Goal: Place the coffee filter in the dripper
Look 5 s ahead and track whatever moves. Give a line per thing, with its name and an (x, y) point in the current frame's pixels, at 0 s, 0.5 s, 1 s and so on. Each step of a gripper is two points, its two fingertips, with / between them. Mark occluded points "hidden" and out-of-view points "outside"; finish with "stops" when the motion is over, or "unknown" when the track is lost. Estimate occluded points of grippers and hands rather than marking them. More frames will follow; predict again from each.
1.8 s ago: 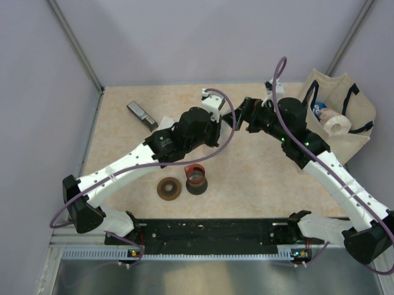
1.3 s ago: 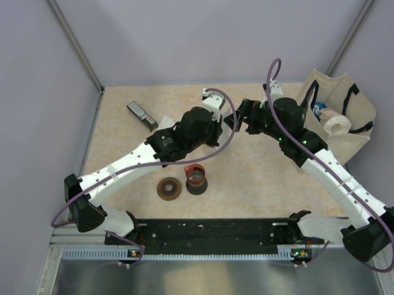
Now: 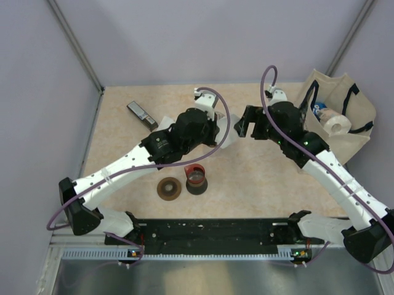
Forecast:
white paper coffee filter: (227, 131) (227, 130) (227, 130) (225, 130) (217, 123) (216, 119) (216, 120) (214, 120) stops
robot's left gripper: (218, 129)/(218, 129) (217, 127)/(217, 127) (216, 125)/(216, 125) (211, 125)/(211, 125) (200, 121)/(200, 121) (201, 123)/(206, 123) (191, 124)/(211, 123) (176, 122)/(198, 119) (130, 143)/(151, 133) (129, 151)/(148, 140) (129, 151)/(148, 140)
robot's right gripper: (235, 126)/(255, 126) (235, 126)/(246, 127) (236, 128)/(240, 128) (236, 128)/(237, 128) (226, 123)/(226, 123) (226, 124)/(226, 124) (223, 125)/(227, 124) (223, 113)/(235, 112) (212, 108)/(217, 107) (210, 122)/(214, 121) (210, 128)/(213, 126)

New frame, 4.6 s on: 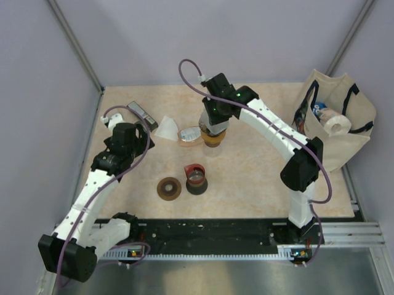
robot's right gripper: (210, 124)/(214, 122) (210, 128)/(213, 127) (210, 132)/(213, 131) (210, 132)/(213, 131) (209, 133)/(212, 131) (209, 133)/(212, 131) (208, 131)/(212, 130) (208, 127)/(212, 125) (210, 126)/(210, 126) (208, 127)/(210, 127) (208, 130)/(210, 130)

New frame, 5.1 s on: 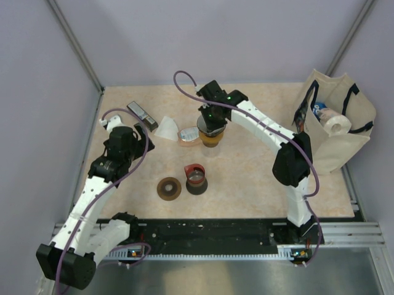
robot's left gripper: (130, 151)/(149, 140) (130, 151)/(149, 141) (130, 151)/(149, 141) (130, 151)/(149, 141) (129, 151)/(149, 141) (129, 151)/(149, 141) (130, 151)/(149, 141) (131, 152)/(150, 141) (134, 162)/(153, 151) (149, 189)/(166, 179) (157, 190)/(167, 185)
robot's right gripper: (208, 132)/(210, 132) (208, 132)/(212, 131) (209, 131)/(210, 131) (209, 131)/(209, 131) (208, 130)/(209, 130) (209, 125)/(209, 125) (211, 114)/(214, 113) (236, 121)/(260, 117) (248, 141)/(271, 138) (246, 149)/(269, 145) (247, 150)/(270, 145)

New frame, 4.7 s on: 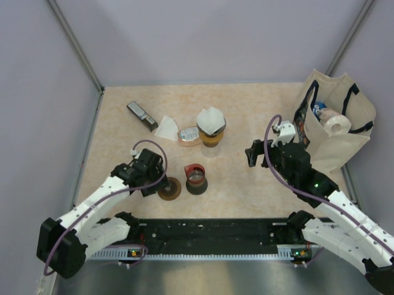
brown wooden dripper ring: (169, 189) (169, 189) (169, 189) (168, 189) (165, 187) (169, 169) (187, 154) (199, 145) (199, 136) (198, 132) (204, 150)
robot's left gripper: (155, 192)/(168, 185) (159, 188)/(167, 184) (160, 190)/(166, 187) (163, 188)/(163, 188) (158, 187)/(158, 187) (157, 173)/(157, 173) (184, 148)/(184, 148) (194, 138)/(194, 138) (193, 132)/(193, 132) (190, 128)/(194, 130) (168, 135)/(187, 132)
robot's right gripper: (247, 149)/(269, 145) (248, 150)/(270, 146) (249, 150)/(271, 146) (249, 150)/(271, 146) (249, 149)/(272, 146) (244, 150)/(266, 145) (221, 166)/(231, 148) (216, 156)/(224, 142) (202, 130)/(212, 125) (203, 130)/(204, 130) (211, 151)/(211, 149)

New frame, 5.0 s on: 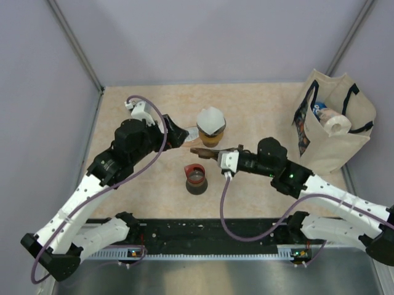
brown wooden dripper ring: (204, 152) (194, 171) (195, 169) stops
robot's left gripper: (168, 136)/(187, 132) (156, 150)/(176, 142) (155, 156)/(175, 148) (156, 156)/(175, 149) (155, 156)/(175, 149) (154, 156)/(174, 149) (136, 159)/(157, 149) (134, 168)/(153, 159) (146, 164)/(163, 155) (152, 167)/(164, 155) (150, 167)/(157, 160)
robot's right gripper: (210, 153)/(211, 151) (198, 174)/(197, 173) (199, 173)/(198, 171) (200, 176)/(199, 171) (202, 183)/(200, 168) (200, 189)/(198, 167) (199, 165)/(215, 142) (218, 153)/(239, 140) (219, 155)/(240, 141) (224, 155)/(246, 142) (227, 155)/(249, 143)

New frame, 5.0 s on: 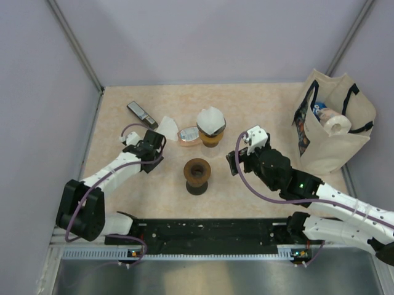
clear glass dripper cone: hidden hidden (188, 117) (194, 135) (198, 152) (197, 159) (196, 163) hidden hidden (196, 164) (196, 164)
robot's left gripper: (150, 166)/(156, 160) (150, 159)/(150, 159) (171, 122)/(171, 122) (186, 144)/(186, 145) (186, 163)/(186, 164) (185, 168)/(185, 168) (186, 165)/(186, 165) (190, 162)/(185, 171) (196, 156)/(185, 180) (178, 112)/(203, 130) (161, 147)/(180, 142)
robot's right gripper: (227, 155)/(249, 143) (228, 155)/(250, 143) (230, 155)/(252, 143) (239, 150)/(263, 140) (245, 150)/(269, 141) (245, 151)/(269, 141) (244, 151)/(269, 142) (244, 151)/(268, 142) (240, 154)/(264, 145) (221, 153)/(243, 147) (206, 155)/(224, 151)

